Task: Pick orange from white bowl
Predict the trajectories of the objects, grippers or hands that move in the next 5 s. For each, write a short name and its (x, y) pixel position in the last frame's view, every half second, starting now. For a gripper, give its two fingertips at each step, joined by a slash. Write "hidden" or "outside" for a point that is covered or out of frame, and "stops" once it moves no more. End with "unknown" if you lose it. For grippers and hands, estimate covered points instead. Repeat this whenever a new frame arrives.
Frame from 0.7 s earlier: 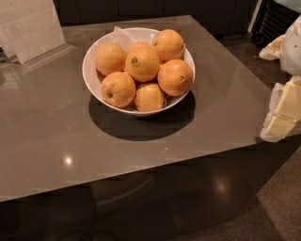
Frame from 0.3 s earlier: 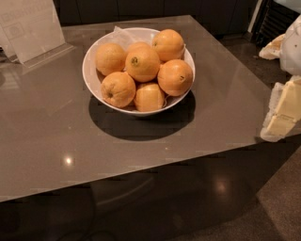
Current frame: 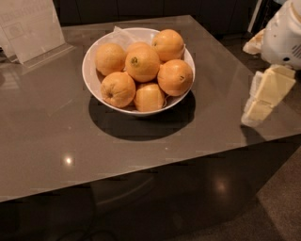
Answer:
robot gripper with yellow fingers: (247, 122)/(245, 49) (227, 108)/(227, 44) (210, 104)/(209, 46) (198, 104)/(196, 53) (196, 100)/(194, 61) (192, 100)/(190, 57) (188, 100)/(185, 53) (183, 99)/(181, 55) (181, 101)/(179, 60) (178, 101)/(178, 64) (178, 100)/(178, 69)

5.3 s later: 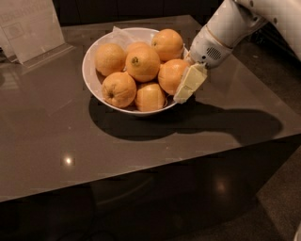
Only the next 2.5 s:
orange: (176, 77) (179, 72) (182, 66) (190, 65) (202, 66) (212, 68)
robot gripper with yellow fingers: (178, 100)/(178, 69) (178, 94)/(180, 63) (180, 86)/(182, 57) (189, 87)/(190, 56) (201, 90)/(202, 57) (209, 93)/(210, 58)

